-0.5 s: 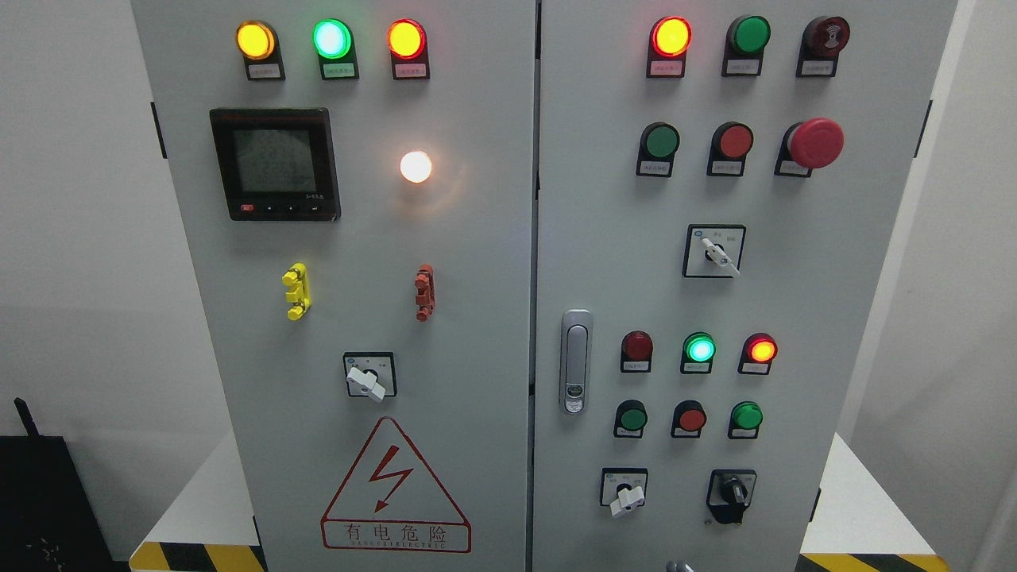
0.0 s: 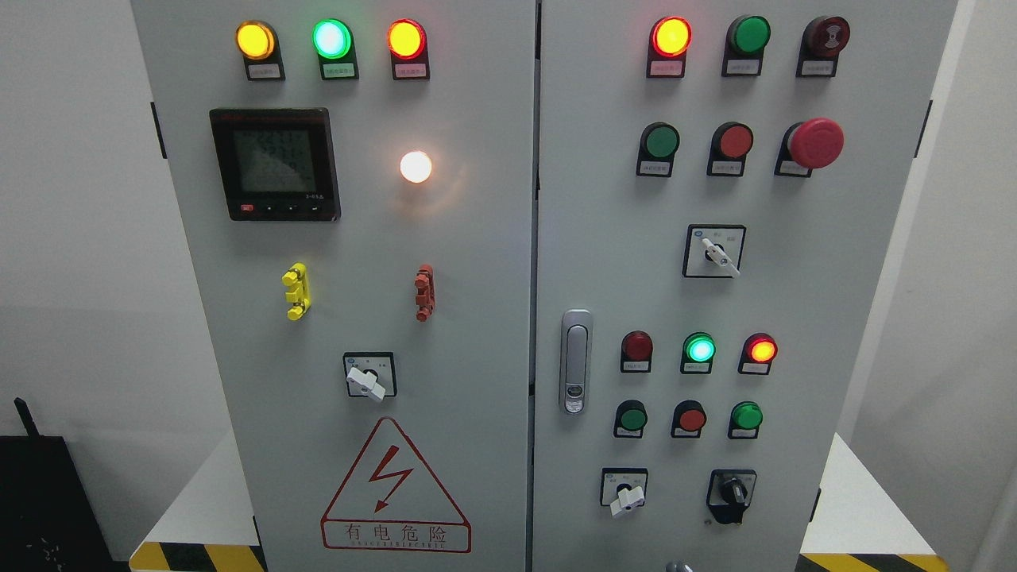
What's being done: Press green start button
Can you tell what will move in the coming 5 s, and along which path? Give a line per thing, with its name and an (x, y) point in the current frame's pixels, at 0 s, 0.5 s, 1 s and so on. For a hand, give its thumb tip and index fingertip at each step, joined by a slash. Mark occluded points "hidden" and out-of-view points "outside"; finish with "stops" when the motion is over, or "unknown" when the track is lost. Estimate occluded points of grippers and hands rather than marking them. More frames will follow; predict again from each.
five-fingered robot hand: (647, 570)/(671, 566) (646, 570)/(671, 551) (645, 570)/(672, 537) (645, 570)/(675, 518) (651, 570)/(686, 493) (645, 569)/(677, 479) (642, 555)/(674, 463) (636, 537)/(666, 449) (625, 521)/(653, 437) (616, 508)/(641, 427) (611, 506)/(636, 423)

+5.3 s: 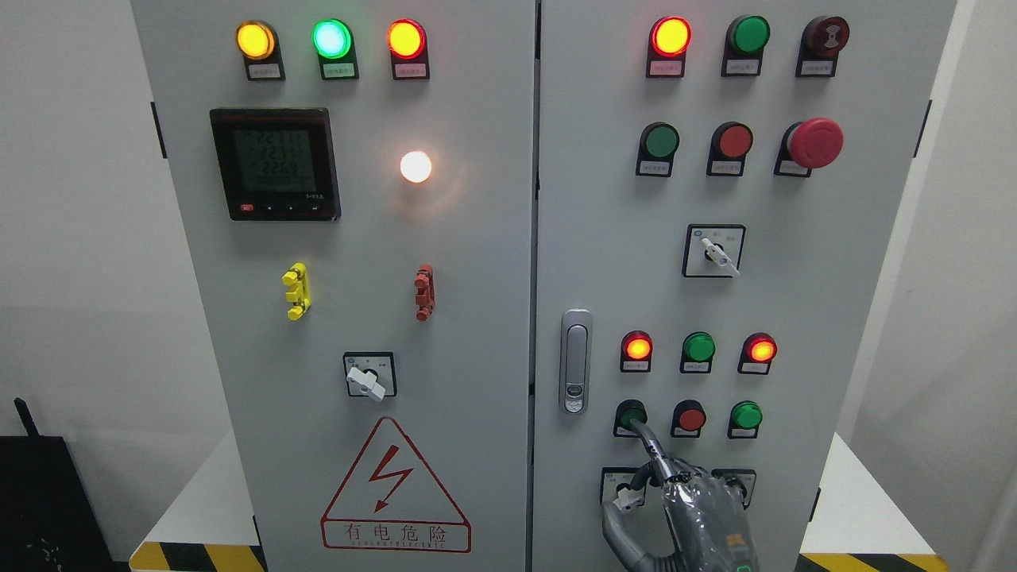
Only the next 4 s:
five-fingered robot hand: (609, 505)/(632, 421) (608, 505)/(632, 421) (609, 506)/(633, 422) (617, 508)/(642, 428) (626, 511)/(651, 434) (651, 521)/(678, 445) (670, 541)/(694, 464) (670, 565)/(690, 483) (669, 570)/(686, 489)

